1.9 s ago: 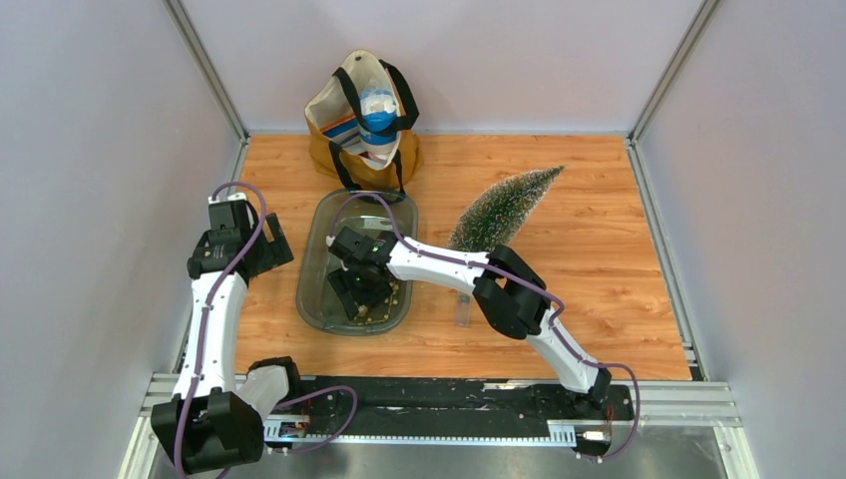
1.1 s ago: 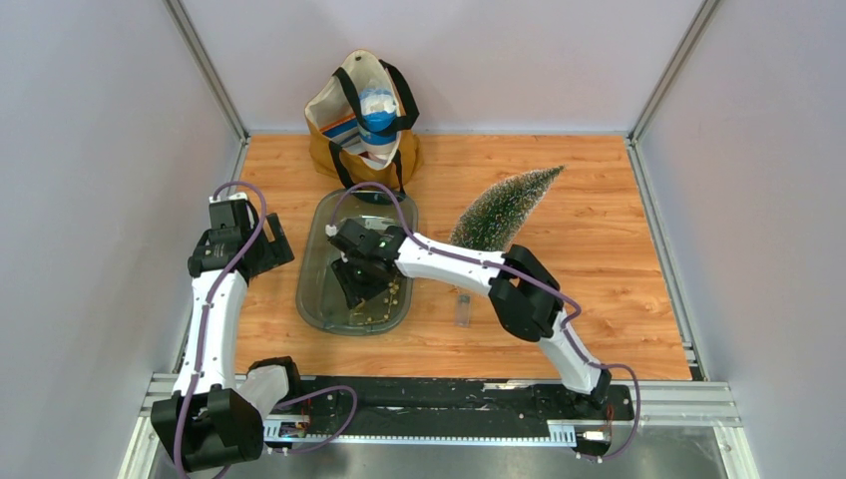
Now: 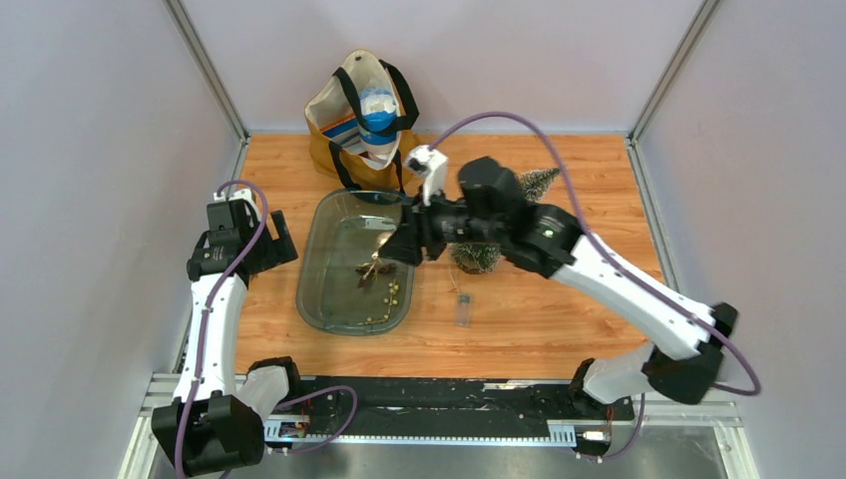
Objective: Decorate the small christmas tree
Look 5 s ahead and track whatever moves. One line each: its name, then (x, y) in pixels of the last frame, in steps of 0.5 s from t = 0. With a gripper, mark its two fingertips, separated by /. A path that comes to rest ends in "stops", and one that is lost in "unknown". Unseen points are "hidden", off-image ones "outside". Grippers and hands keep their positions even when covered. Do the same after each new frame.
gold ball ornament: (385, 241) (486, 191) (537, 167) (586, 147) (591, 148) (587, 153) (583, 152) (583, 153) (581, 154) (576, 163) (568, 178)
robot's right gripper: (382, 249)/(392, 240) (489, 194)/(498, 187) (532, 169)/(543, 166) (581, 146)/(593, 147) (583, 150)/(596, 152) (580, 154)/(592, 157) (576, 152)/(587, 155) stops

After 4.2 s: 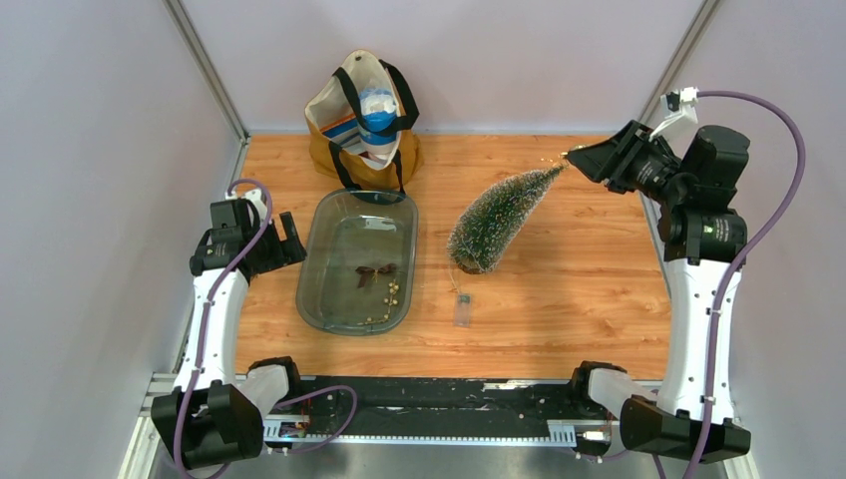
gold ball ornament: (580, 155) (572, 170) (565, 185) (555, 190) stops
robot's left gripper: (271, 264)/(304, 253) (272, 264)/(304, 254) (272, 264)/(305, 254) (274, 264)/(306, 254) (274, 264)/(306, 254) (275, 264)/(307, 254) (280, 263)/(312, 255) (327, 268)/(357, 266) (350, 277)/(378, 277) (369, 280)/(393, 281) (381, 287)/(398, 288)
robot's right gripper: (573, 153)/(583, 157) (575, 148)/(586, 152) (573, 157)/(585, 161) (575, 156)/(595, 163) (593, 164)/(620, 174) (586, 228)/(610, 242) (545, 269)/(557, 282) (511, 304)/(525, 311) stops

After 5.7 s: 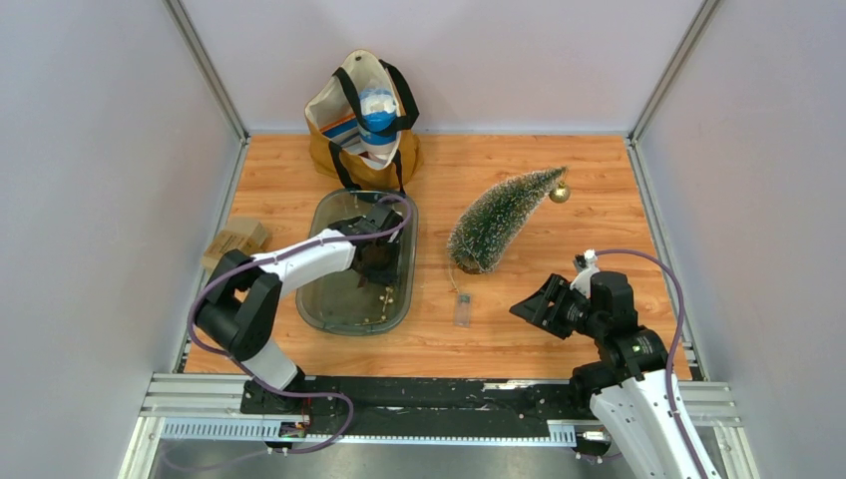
gold berry sprig: (387, 296) (383, 279) (405, 265) (415, 264) (415, 265) (416, 267) (417, 266) (417, 265) (416, 265) (417, 265) (442, 263)
robot's left gripper: (391, 284)/(395, 284) (389, 264)/(392, 265) (408, 243)/(411, 242) (412, 244)/(414, 242) (410, 245)/(412, 243) (410, 250)/(412, 248) (412, 249)/(413, 246) (412, 248)/(413, 246) (413, 249)/(414, 247) (413, 250)/(415, 245) (398, 256)/(413, 246)
robot's right gripper: (511, 309)/(526, 317) (512, 307)/(527, 315) (501, 303)/(511, 304) (444, 317)/(457, 309) (431, 291)/(443, 283) (421, 288)/(435, 279) (417, 286)/(429, 278) (421, 277)/(426, 274) (423, 276)/(424, 275) (422, 276)/(422, 276) (439, 282)/(439, 282)

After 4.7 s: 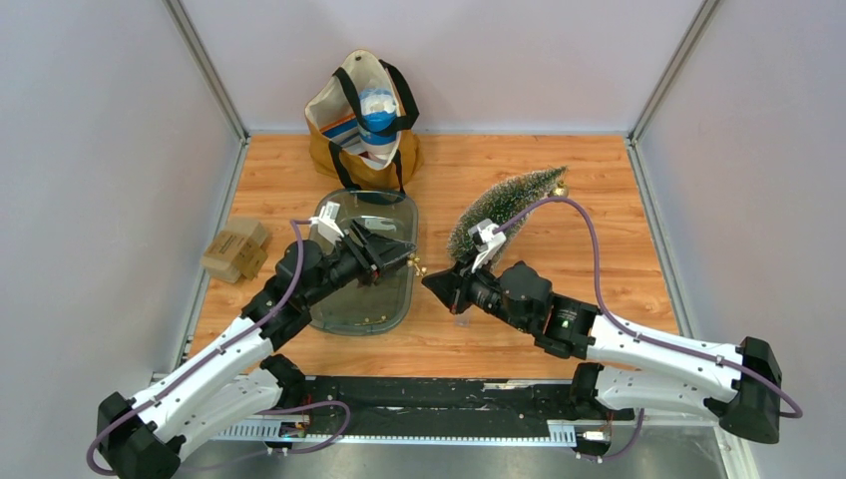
gold berry sprig: (418, 266) (466, 260) (483, 275) (465, 308) (461, 313) (462, 312) (464, 310) (471, 283) (474, 257) stops
robot's left gripper: (408, 256)/(415, 245) (396, 248)/(415, 243) (421, 247)/(438, 254) (439, 276)/(443, 289) (441, 301)/(442, 309) (444, 307)/(444, 307) (446, 307)/(446, 307) (452, 285)/(452, 285) (457, 264)/(457, 264) stops
robot's right gripper: (425, 277)/(425, 277) (467, 279)/(467, 279) (492, 298)/(492, 298) (482, 318)/(482, 318) (479, 321)/(479, 320) (479, 320)/(479, 320) (480, 312)/(485, 304) (523, 273)/(537, 272) (497, 259)/(504, 266) (498, 250)/(502, 256) (492, 244)/(495, 248)

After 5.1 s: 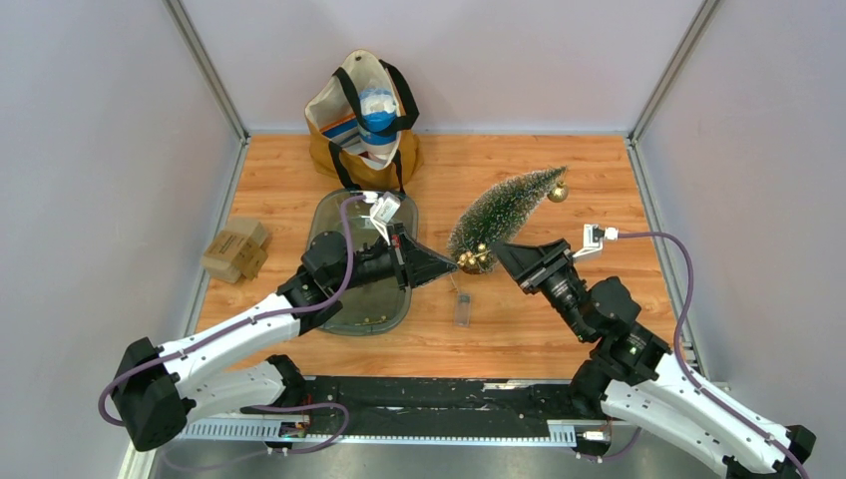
gold berry sprig: (473, 255) (475, 257) (498, 255) (551, 251) (578, 242) (578, 236) (573, 233) (548, 222) (534, 221) (527, 223) (543, 226)
robot's left gripper: (458, 265)/(458, 265) (459, 266)/(459, 266) (457, 262)/(462, 271) (446, 237)/(468, 249) (446, 230)/(472, 241) (445, 230)/(471, 242) (444, 230)/(470, 241) (449, 222)/(474, 233) (456, 217)/(480, 228) (462, 221)/(484, 231) (464, 220)/(486, 231)
robot's right gripper: (491, 244)/(494, 247) (493, 243)/(494, 244) (501, 244)/(501, 244) (591, 246)/(591, 246) (609, 237)/(609, 237) (583, 233)/(584, 233) (593, 227)/(593, 227) (571, 212)/(571, 212) (555, 209)/(555, 209) (546, 215)/(546, 215) (567, 218)/(567, 218)

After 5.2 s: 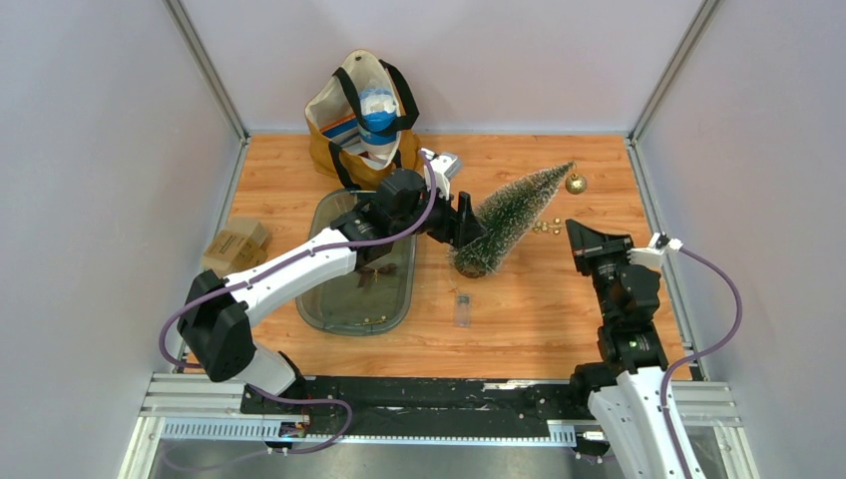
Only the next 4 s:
gold ball ornament: (575, 184) (557, 178) (554, 182) (562, 189) (560, 189) stops
gold berry sprig: (547, 226) (532, 226) (523, 230) (525, 236) (528, 239) (520, 262) (510, 288) stops
robot's left gripper: (464, 220)/(485, 231) (465, 220)/(486, 231) (467, 222)/(488, 234) (467, 223)/(488, 234) (465, 220)/(487, 232) (461, 221)/(483, 233) (456, 224)/(478, 236) (444, 228)/(466, 240) (431, 227)/(455, 238)
robot's right gripper: (569, 221)/(569, 221) (557, 219)/(557, 219) (536, 223)/(536, 223) (539, 225)/(541, 230) (542, 222)/(548, 236) (551, 226)/(559, 242) (559, 241)/(570, 258) (520, 280)/(540, 293) (504, 284)/(523, 294)

